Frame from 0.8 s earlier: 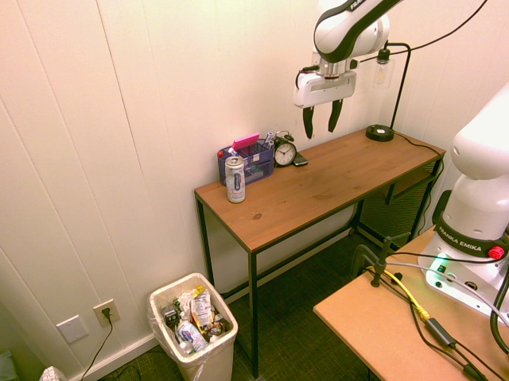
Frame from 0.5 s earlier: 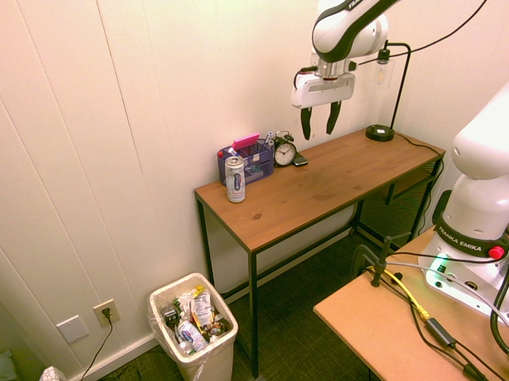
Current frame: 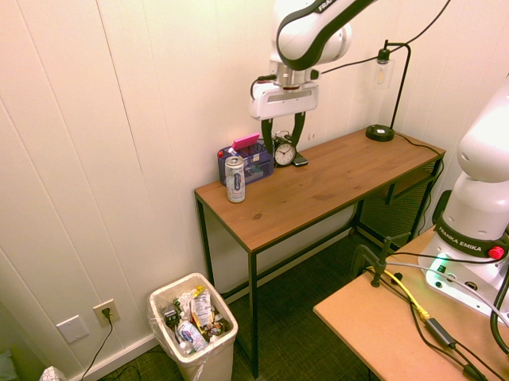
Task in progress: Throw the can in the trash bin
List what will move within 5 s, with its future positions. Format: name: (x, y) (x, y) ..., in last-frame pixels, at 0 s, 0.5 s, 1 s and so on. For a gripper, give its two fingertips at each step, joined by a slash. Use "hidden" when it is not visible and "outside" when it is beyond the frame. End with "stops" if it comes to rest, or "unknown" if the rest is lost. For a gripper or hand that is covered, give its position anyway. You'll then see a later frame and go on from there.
white drink can: (235, 179) (235, 179) (235, 179) (235, 179) (235, 179) (235, 179) (232, 176) (221, 176) (207, 196) (192, 215) (182, 229)
robot gripper: (270, 153)/(293, 148) (245, 170)/(270, 162) (226, 182)/(252, 173) (226, 181)/(252, 172) (225, 181)/(250, 172) (226, 182)/(248, 174) (225, 178)/(242, 172) (214, 180)/(231, 174) (201, 200)/(217, 193) (187, 220)/(203, 213) (177, 235)/(192, 227)

